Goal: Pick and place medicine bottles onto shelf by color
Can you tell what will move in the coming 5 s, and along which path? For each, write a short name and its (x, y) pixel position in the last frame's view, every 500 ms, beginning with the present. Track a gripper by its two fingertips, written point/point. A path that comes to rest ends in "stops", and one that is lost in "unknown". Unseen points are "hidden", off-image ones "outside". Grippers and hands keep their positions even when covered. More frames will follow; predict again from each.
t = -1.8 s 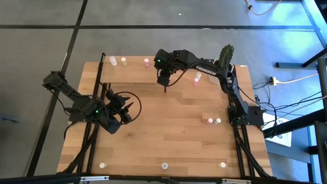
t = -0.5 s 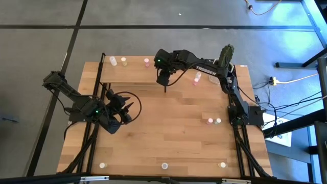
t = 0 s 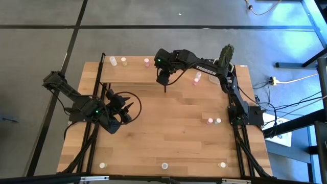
robot's right gripper: (162, 73)/(164, 69) (162, 73)/(164, 69) (163, 72)/(165, 68) (161, 81)/(162, 77) (159, 80)/(159, 79) (160, 78)/(160, 78) (159, 77)/(159, 77) (160, 74)/(160, 74) (161, 76)/(161, 76) (170, 85)/(170, 85) (175, 91)/(175, 91)

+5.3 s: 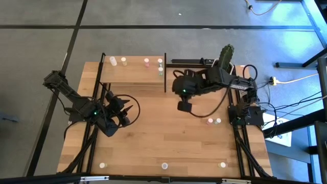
robot's left gripper: (130, 101)/(133, 105) (130, 104)/(133, 108) (129, 108)/(131, 113) (128, 114)/(129, 119) (128, 114)/(130, 118) (128, 112)/(130, 116) (129, 111)/(131, 115) stops
robot's right gripper: (178, 93)/(178, 92) (184, 100)/(184, 99) (196, 98)/(196, 98) (199, 106)/(200, 106) (202, 108)/(203, 107) (204, 111)/(209, 107) (208, 121)/(213, 117) stops

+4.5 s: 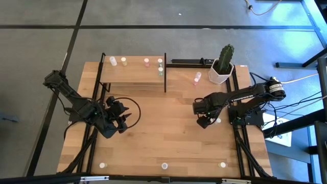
robot's right gripper: (207, 122)/(212, 117) (207, 123)/(212, 118) (208, 123)/(211, 119) (205, 122)/(208, 120) (190, 119)/(193, 116) (171, 117)/(173, 113) (168, 119)/(169, 115) (167, 118)/(168, 114) (166, 118)/(168, 113) (166, 120)/(168, 115) (166, 116)/(168, 110)

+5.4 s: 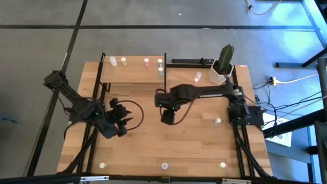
robot's left gripper: (131, 113)/(133, 117) (147, 113)/(147, 118) (158, 113)/(159, 118) (160, 114)/(160, 118) (160, 113)/(161, 118) (160, 110)/(162, 119) (164, 114)/(165, 123) (165, 114)/(167, 122) (166, 112)/(168, 121) stops
robot's right gripper: (167, 114)/(169, 108) (171, 112)/(172, 105) (175, 115)/(175, 107) stops

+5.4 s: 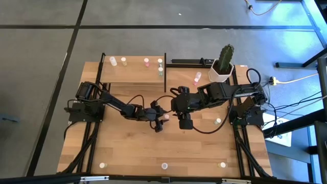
pink medicine bottle with white cap: (167, 118) (167, 118) (166, 117) (166, 117) (165, 115) (155, 105) (149, 93) (146, 80) (145, 73) (146, 71) (147, 70)
robot's left gripper: (167, 113)/(169, 120) (167, 113)/(169, 120) (167, 114)/(168, 119) (167, 115)/(168, 119) (168, 113)/(169, 117) (159, 105)/(160, 108) (148, 88)/(150, 91) (146, 76)/(148, 79) (146, 69)/(149, 72) stops
robot's right gripper: (173, 115)/(173, 107) (173, 115)/(173, 107) (173, 115)/(173, 107) (173, 115)/(173, 107) (173, 115)/(173, 107) (173, 115)/(173, 107) (170, 115)/(170, 107) (166, 95)/(170, 87) stops

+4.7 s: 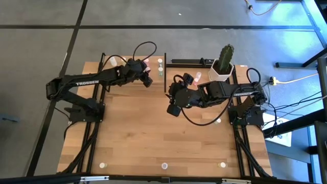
robot's left gripper: (147, 68)/(150, 70) (147, 67)/(150, 70) (146, 68)/(149, 70) (147, 67)/(149, 70) (146, 67)/(149, 69) (145, 66)/(150, 70) (145, 65)/(150, 69) (144, 65)/(149, 70) (140, 84)/(143, 91) (129, 109)/(131, 118) (115, 133)/(112, 143)

